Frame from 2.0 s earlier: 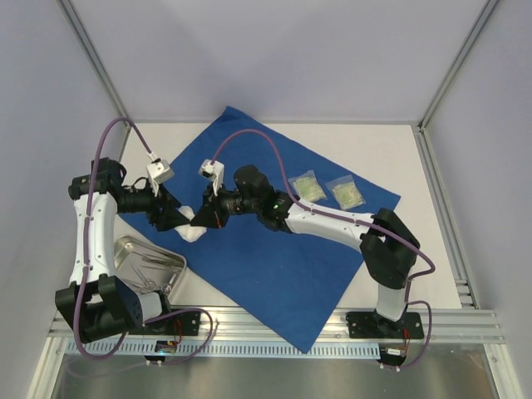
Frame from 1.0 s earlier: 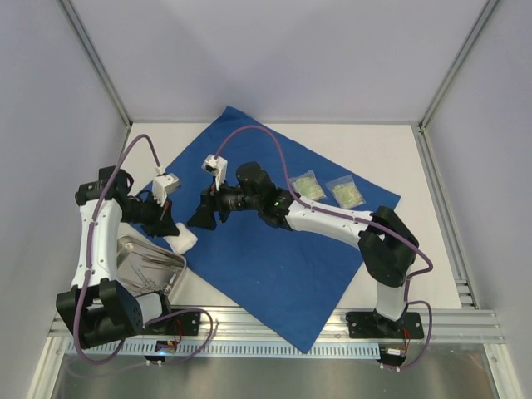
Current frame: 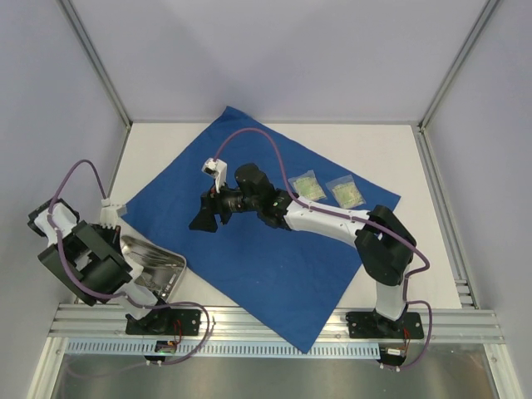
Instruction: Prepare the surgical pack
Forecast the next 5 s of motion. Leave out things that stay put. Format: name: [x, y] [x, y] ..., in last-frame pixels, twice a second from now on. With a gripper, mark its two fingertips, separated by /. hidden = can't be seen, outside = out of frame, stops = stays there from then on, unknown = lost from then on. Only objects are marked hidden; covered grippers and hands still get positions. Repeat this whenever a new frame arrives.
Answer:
white gauze pad: [129, 265] [125, 269] hidden hidden hidden hidden hidden hidden hidden [119, 270] [119, 270]
clear pouch with pale green contents: [308, 188] [308, 188] [308, 188] [308, 188] [308, 188] [308, 188] [308, 188] [289, 196] [260, 209] [231, 221] [205, 230]
robot's left gripper: [125, 264]/[125, 264] [122, 268]/[122, 268] [111, 265]/[122, 267] [112, 260]/[120, 263] [123, 274]/[126, 275] [120, 272]/[124, 273] [119, 263]/[130, 265] [122, 261]/[134, 262] [124, 258]/[136, 259] [134, 227]/[151, 234] [158, 215]/[177, 230]
robot's right gripper: [190, 226]/[199, 214] [190, 226]/[199, 214] [190, 227]/[198, 215] [190, 228]/[198, 215] [190, 228]/[198, 217] [197, 232]/[206, 221] [287, 189]/[305, 187] [308, 175]/[324, 174] [309, 189]/[309, 189] [253, 199]/[253, 199] [198, 230]/[198, 230]

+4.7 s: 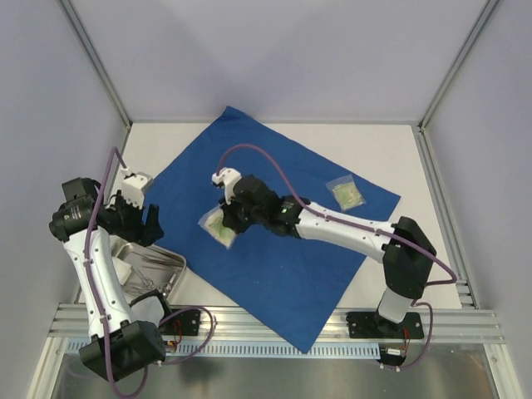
clear pouch with pale green contents: [219, 226] [196, 232] [173, 239] [146, 248] [135, 255] stops
robot's left gripper: [144, 224]/[163, 233] [163, 215]/[181, 229] [176, 221]/[176, 221] [136, 244]/[136, 244] [129, 251]/[129, 251] [128, 249]/[128, 249] [119, 254]/[128, 252] [113, 243]/[124, 243] [126, 256]/[134, 256] [123, 249]/[134, 249] [124, 246]/[136, 245]
robot's right gripper: [225, 222]/[225, 222] [189, 225]/[189, 225] [182, 226]/[186, 222] [200, 236]/[214, 225] [202, 237]/[215, 225] [203, 236]/[216, 224] [206, 236]/[219, 223] [207, 235]/[221, 223] [238, 213]/[253, 206] [331, 167]/[351, 170] [348, 190]/[356, 191]

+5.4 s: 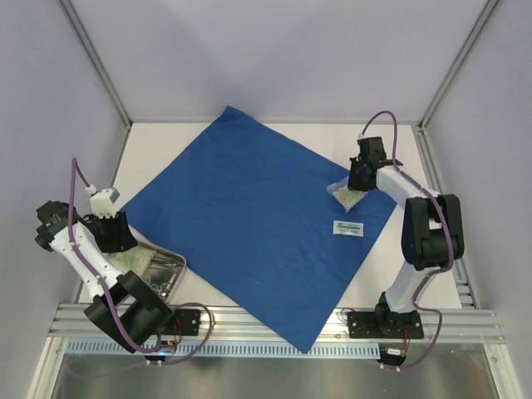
clear pouch with pale green contents: [347, 194] [247, 208] [193, 221] [189, 220] [181, 225] [161, 246] [147, 264] [151, 263] [156, 265] [159, 268] [161, 268]
robot's left gripper: [126, 243]/[138, 242] [147, 218]/[162, 226] [165, 208]/[179, 220] [173, 209]/[186, 220] [181, 225]/[181, 225] [145, 251]/[145, 251] [139, 269]/[139, 269] [145, 268]/[145, 268] [152, 267]/[152, 267] [140, 265]/[151, 268] [141, 268]/[148, 269]
robot's right gripper: [350, 188]/[350, 188] [258, 195]/[258, 195] [195, 211]/[195, 211] [192, 210]/[192, 210] [185, 211]/[189, 210] [208, 220]/[222, 213] [209, 223]/[223, 216] [210, 225]/[224, 217] [211, 225]/[224, 217] [212, 226]/[226, 219] [256, 208]/[271, 204]

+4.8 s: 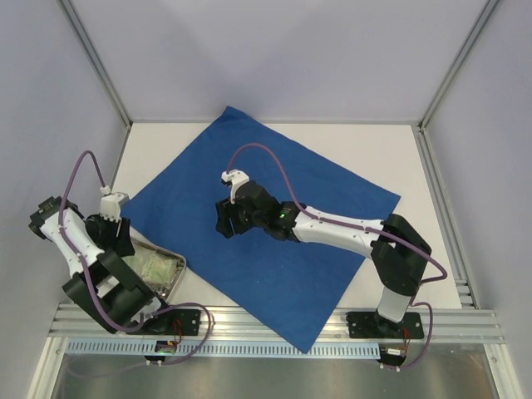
white and green suture packet: hidden [348, 229] [348, 229] [344, 228] [330, 228] [327, 228] [324, 228] [321, 228] [318, 220] [311, 212] [255, 233]
robot's left gripper: [123, 249]/[135, 252] [148, 277]/[155, 278] [147, 264]/[155, 265] [147, 264]/[156, 265] [147, 263]/[156, 265] [145, 261]/[155, 262] [143, 258]/[153, 260] [143, 258]/[153, 260] [142, 258]/[152, 260] [142, 258]/[152, 260] [122, 241]/[135, 243]
robot's right gripper: [218, 227]/[233, 219] [317, 196]/[335, 198] [354, 213]/[371, 221] [346, 222]/[358, 227] [330, 232]/[340, 235] [326, 227]/[344, 224] [323, 237]/[341, 228] [321, 235]/[328, 231] [320, 231]/[323, 229] [314, 213]/[314, 213] [212, 230]/[212, 230]

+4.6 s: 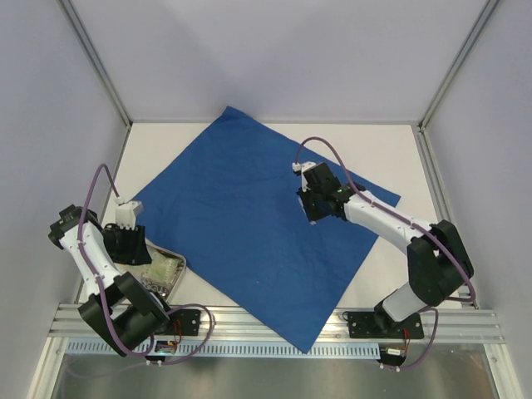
white and green suture packet: [308, 210] [238, 240] [167, 270] [143, 283] [141, 286] [141, 287] hidden hidden hidden hidden hidden
robot's left gripper: [142, 259]/[152, 260] [114, 236]/[129, 238] [110, 230]/[126, 232] [115, 234]/[130, 236] [116, 235]/[131, 238] [109, 241]/[129, 244] [104, 274]/[120, 271] [115, 293]/[127, 289] [120, 288]/[128, 284] stops
robot's right gripper: [307, 216]/[307, 216] [181, 240]/[181, 240] [143, 275]/[143, 275] [152, 283]/[152, 283] [151, 289]/[155, 283] [154, 260]/[161, 252] [171, 252]/[177, 246] [170, 256]/[174, 253] [167, 255]/[173, 250] [165, 249]/[172, 242] [163, 242]/[166, 238]

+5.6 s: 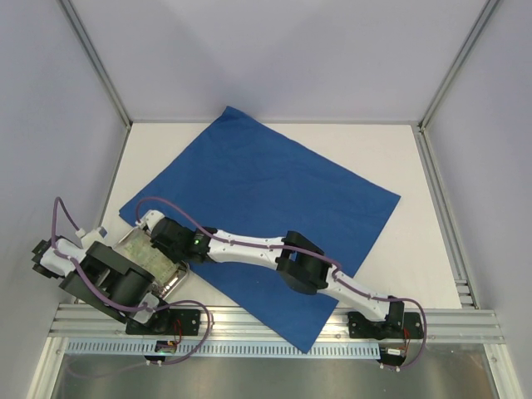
white gauze pad: hidden hidden hidden [157, 242] [200, 230] [239, 234] [249, 229] stops
clear pouch with pale green contents: [140, 251] [141, 251] [148, 246] [176, 230] [218, 218] [253, 219] [256, 211] stops
clear pouch with pale green contents: [161, 265] [163, 265] [171, 261] [197, 246] [241, 230] [278, 224] [282, 208] [282, 205] stops
white and green suture packet: hidden hidden hidden [176, 262] [223, 247] [267, 242] [278, 229] [278, 225] stops
steel instrument tray: [148, 265] [149, 265] [157, 261] [183, 246] [228, 231] [265, 227] [273, 214] [272, 211] stops
robot's left gripper: [121, 283]/[126, 281] [112, 281]/[121, 278] [103, 274]/[114, 270] [103, 274]/[115, 271] [104, 275]/[115, 271] [104, 275]/[116, 272] [104, 275]/[115, 272] [106, 275]/[118, 272] [123, 263]/[137, 263] [154, 247]/[169, 252] [152, 246]/[166, 252]
robot's right gripper: [171, 251]/[173, 248] [171, 250]/[171, 250] [177, 246]/[177, 246] [204, 232]/[204, 232] [246, 218]/[246, 218] [281, 209]/[281, 208] [275, 195]/[275, 190] [279, 179]/[277, 163] [301, 147]/[312, 129] [386, 202]/[403, 212] [379, 217]/[381, 218]

